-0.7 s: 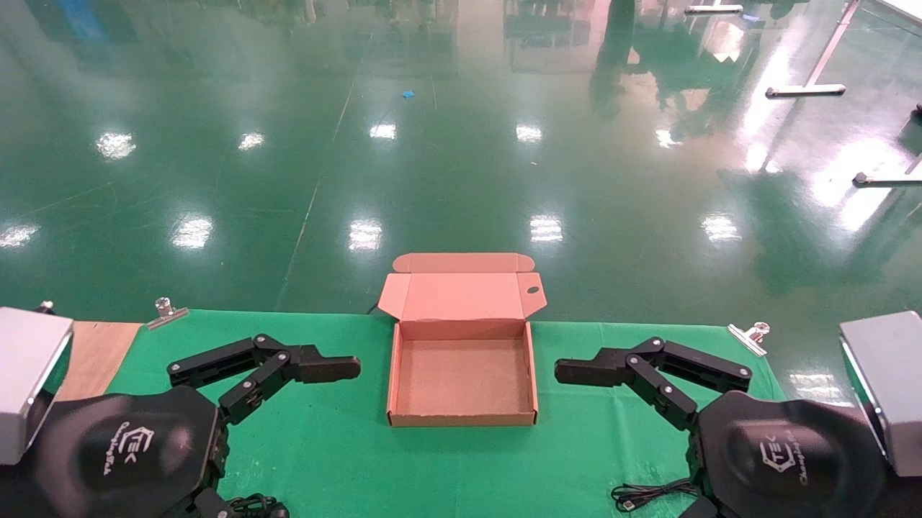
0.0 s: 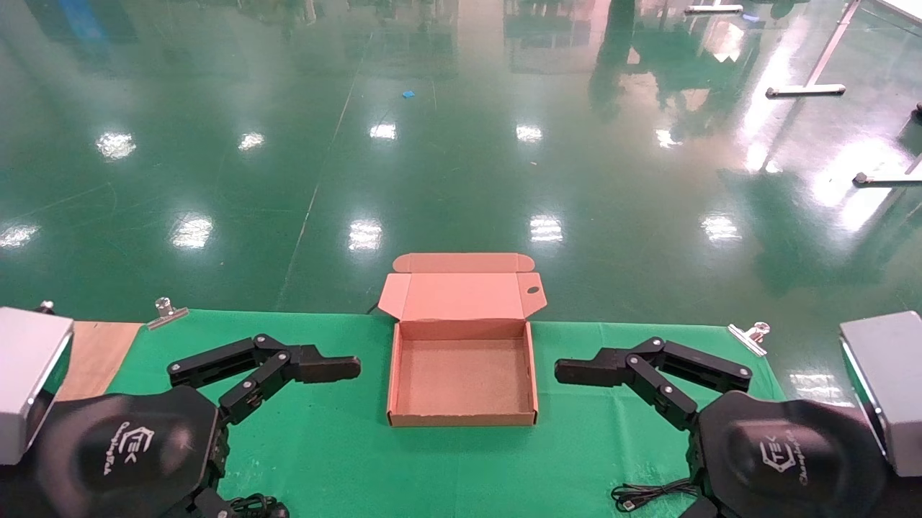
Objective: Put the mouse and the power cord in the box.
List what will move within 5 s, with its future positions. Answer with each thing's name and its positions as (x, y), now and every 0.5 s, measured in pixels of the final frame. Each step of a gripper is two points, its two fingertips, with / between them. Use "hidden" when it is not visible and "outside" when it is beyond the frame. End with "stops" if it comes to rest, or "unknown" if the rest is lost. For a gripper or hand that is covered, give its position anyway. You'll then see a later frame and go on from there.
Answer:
black bundled power cord: (239, 509) (239, 509) (239, 509) (239, 509) (239, 509) (239, 509) (239, 509) (239, 509) (233, 504) (227, 499) (267, 417)
black wired mouse: (775, 504) (775, 504) (775, 504) (775, 504) (775, 504) (775, 504) (775, 504) (775, 504) (772, 502) (770, 501) (679, 422)
robot's left gripper: (341, 516)/(344, 384) outside/(348, 400) outside/(331, 488) outside/(276, 498) outside/(238, 464) outside/(225, 476) outside/(224, 478) outside/(226, 486) outside/(230, 508) (222, 507)/(225, 498) (256, 415)/(258, 407)
robot's right gripper: outside/(565, 409) outside/(560, 424) outside/(581, 503) outside/(657, 485) (682, 517)/(655, 455) outside/(648, 465) outside/(641, 467) outside/(638, 478) outside/(643, 499) (648, 498)/(645, 491) (624, 407)/(622, 401)

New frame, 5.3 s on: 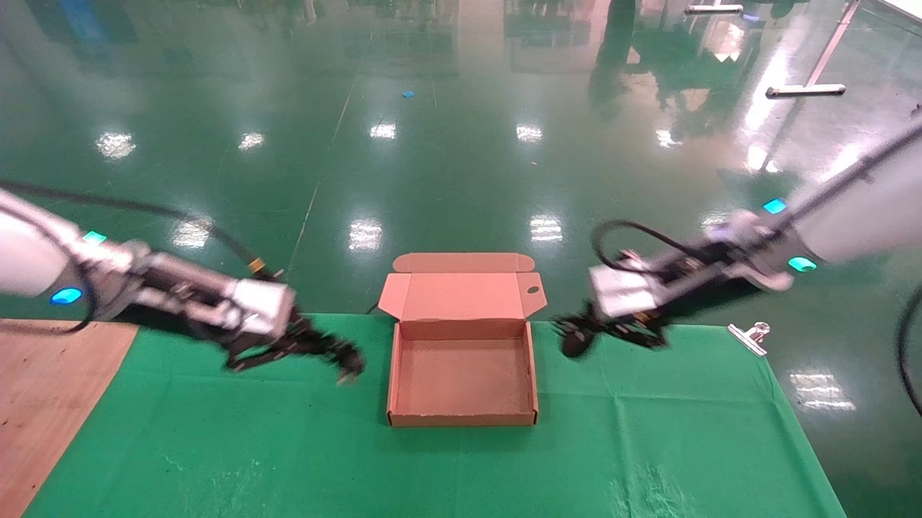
black bundled power cord: (316, 347) (389, 268) (418, 299) (448, 330) (474, 356) (477, 361) stops
black wired mouse: (579, 337) (519, 325) (556, 330) (593, 335) (603, 349) (609, 342) (561, 317) (475, 339) (445, 377) (439, 382) (435, 383)
robot's left gripper: (310, 352)/(313, 344) (379, 283)/(381, 276) (430, 287)/(430, 280) (447, 317)/(447, 310) (468, 351)/(468, 345) (476, 358)/(476, 349) (455, 346)/(452, 323) (368, 351)/(354, 303) (293, 391)/(273, 334) (314, 419)/(296, 363) (318, 422)/(300, 366)
robot's right gripper: (578, 342)/(576, 336) (501, 290)/(499, 284) (507, 276)/(506, 271) (557, 293)/(555, 287) (579, 315)/(578, 309) (573, 317)/(572, 311) (526, 302)/(525, 297) (443, 300)/(442, 295) (423, 357)/(422, 352) (452, 376)/(451, 370) (453, 381)/(450, 366)

